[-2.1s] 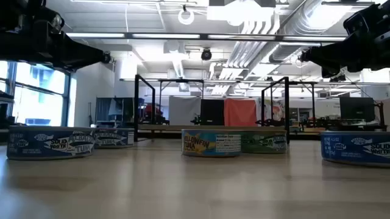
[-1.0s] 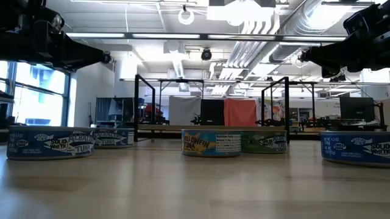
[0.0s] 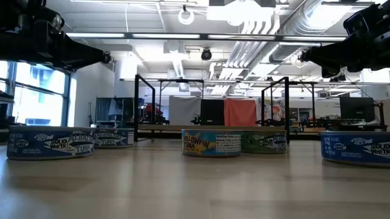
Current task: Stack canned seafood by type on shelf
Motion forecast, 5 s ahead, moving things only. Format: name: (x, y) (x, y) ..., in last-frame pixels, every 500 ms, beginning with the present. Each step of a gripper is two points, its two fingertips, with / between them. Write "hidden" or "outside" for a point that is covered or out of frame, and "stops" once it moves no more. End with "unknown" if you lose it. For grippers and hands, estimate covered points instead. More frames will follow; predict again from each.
green tuna can: (261, 142) (261, 142) (261, 142) (261, 142) (261, 142) (260, 142) (255, 142) (248, 141) (246, 141) (251, 140) (255, 140)
blue albacore tuna can: (367, 148) (367, 148) (367, 148) (367, 148) (367, 148) (365, 148) (353, 148) (348, 147) stops
robot's left gripper: (103, 58)/(102, 55) (103, 58)/(102, 55) (103, 57)/(102, 55) (103, 47)/(101, 39) (103, 45)/(101, 37) (102, 35)/(99, 24) (108, 60)/(106, 49) (108, 67)/(107, 57) (109, 61)/(106, 51) (109, 64)/(107, 54) (108, 67)/(107, 58)
robot's right gripper: (310, 54)/(306, 57) (310, 54)/(306, 57) (310, 45)/(305, 49) (309, 23)/(304, 30) (307, 66)/(291, 70) (289, 108)/(269, 106) (254, 146)/(246, 138) (241, 137)/(240, 136) (251, 142)/(246, 134) (257, 144)/(257, 143) (256, 111)/(256, 111)

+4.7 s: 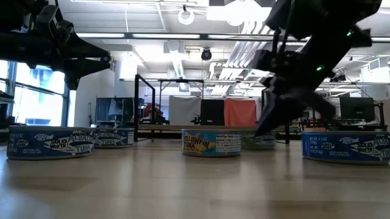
green tuna can: (254, 140) (255, 140) (256, 140) (248, 139) (249, 137) (245, 135) (239, 134) (235, 133) (231, 129) (232, 124) (236, 116)
teal and yellow tuna can: (211, 143) (211, 143) (211, 143) (211, 143) (211, 143) (211, 143) (211, 143) (211, 143) (211, 143) (212, 143) (224, 144)
blue albacore tuna can: (346, 147) (346, 147) (346, 147) (340, 147) stops
robot's left gripper: (109, 66)/(107, 56) (109, 69)/(107, 60) (109, 69)/(107, 60) (109, 74)/(108, 65) (109, 74)/(108, 65) (109, 75)/(108, 66) (129, 53)/(126, 49) (197, 90)/(193, 100) (220, 115)/(214, 133) (222, 119)/(221, 130) (223, 115)/(224, 122)
robot's right gripper: (260, 133)/(260, 133) (254, 108)/(254, 108) (256, 121)/(253, 119) (251, 147)/(251, 147) (254, 130)/(254, 130) (248, 122)/(248, 122) (238, 123)/(238, 123) (231, 120)/(231, 120) (228, 112)/(228, 112) (226, 98)/(226, 99) (241, 71)/(239, 70)

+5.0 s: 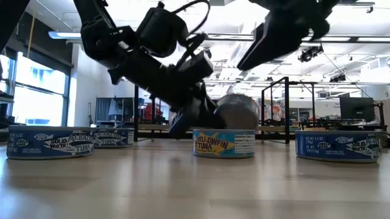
green tuna can: (236, 116) (237, 89) (237, 89) (237, 80) (233, 42) (238, 97) (248, 117) (252, 120) (254, 121) stops
robot's left gripper: (223, 115)/(224, 122) (223, 93)/(225, 99) (223, 93)/(225, 99) (223, 93)/(225, 99) (173, 84)/(176, 94) (162, 80)/(167, 85) (167, 77)/(171, 82) (168, 77)/(173, 81) (171, 75)/(176, 78) (171, 75)/(175, 78) (181, 65)/(172, 65)
robot's right gripper: (241, 71)/(239, 70) (231, 64)/(229, 66) (233, 53)/(233, 51) (234, 91)/(234, 85) (229, 35)/(230, 33) (237, 110)/(238, 106) (247, 120)/(247, 111) (245, 117)/(252, 110) (248, 117)/(256, 111) (206, 88)/(215, 89) (233, 40)/(230, 55)

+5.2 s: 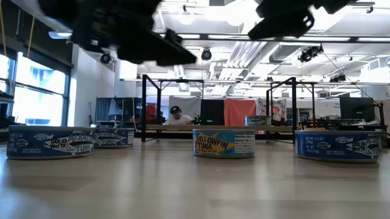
teal and yellow tuna can: (224, 144) (229, 142) (235, 141) (240, 131) (243, 120) (253, 78) (218, 98) (222, 114) (223, 119) (217, 120) (219, 120)
robot's left gripper: (196, 63)/(184, 60) (218, 134)/(202, 143) (223, 135)/(223, 136) (240, 110)/(240, 110) (244, 94)/(244, 94) (178, 86)/(178, 86) (151, 77)/(151, 77) (149, 78)/(149, 78) (152, 74)/(152, 74) (154, 70)/(154, 70) (154, 70)/(154, 70)
robot's right gripper: (256, 14)/(250, 35) (270, 39)/(270, 49) (268, 66)/(268, 69) (261, 90)/(254, 81) (244, 124)/(243, 110) (253, 76)/(253, 70) (218, 99)/(219, 95) (219, 116)/(221, 110) (216, 105)/(220, 104) (214, 118)/(215, 118) (218, 115)/(218, 115)

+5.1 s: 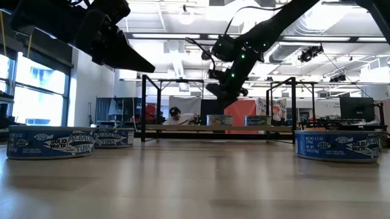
blue albacore tuna can: (112, 138) (112, 138) (112, 138) (112, 138) (112, 138) (112, 138) (129, 133) (153, 127) (162, 124) (170, 122) (171, 123)
robot's left gripper: (154, 70)/(154, 70) (152, 69)/(152, 69) (153, 68)/(153, 68) (145, 61)/(145, 61) (80, 60)/(80, 60) (109, 106)/(99, 108) (120, 136)/(119, 137) (150, 107)/(150, 107) (164, 95)/(164, 95) (176, 84)/(169, 91) (174, 111)/(168, 120)
robot's right gripper: (216, 112)/(216, 112) (215, 112)/(215, 112) (214, 117)/(214, 117) (193, 90)/(193, 90) (179, 67)/(179, 67) (181, 66)/(181, 67) (180, 66)/(180, 66) (182, 118)/(178, 105) (171, 128)/(172, 119) (176, 126)/(180, 122) (176, 127)/(180, 123)

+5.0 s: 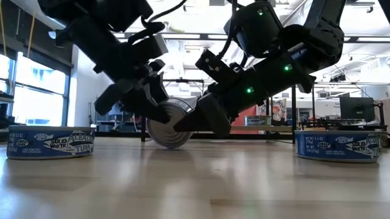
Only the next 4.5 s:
blue albacore tuna can: (171, 123) (184, 78) (179, 100) (177, 112) (175, 119) (175, 119) (175, 119) (172, 119) (172, 119) (167, 119)
black-framed wooden shelf: (219, 111) (219, 111) (219, 111) (219, 111) (219, 111) (218, 111) (218, 111) (213, 111) (213, 111) (207, 111)
robot's left gripper: (174, 111)/(168, 120) (184, 69)/(183, 76) (179, 93)/(179, 102) (179, 99)/(178, 111) (173, 98)/(173, 108) (177, 104)/(176, 112) (177, 106)/(177, 112) (180, 100)/(181, 105) (177, 109)/(177, 110) (173, 114)/(173, 114)
robot's right gripper: (176, 127)/(180, 123) (221, 83)/(229, 82) (241, 97)/(251, 94) (238, 97)/(248, 95) (234, 97)/(246, 95) (233, 98)/(245, 96) stops

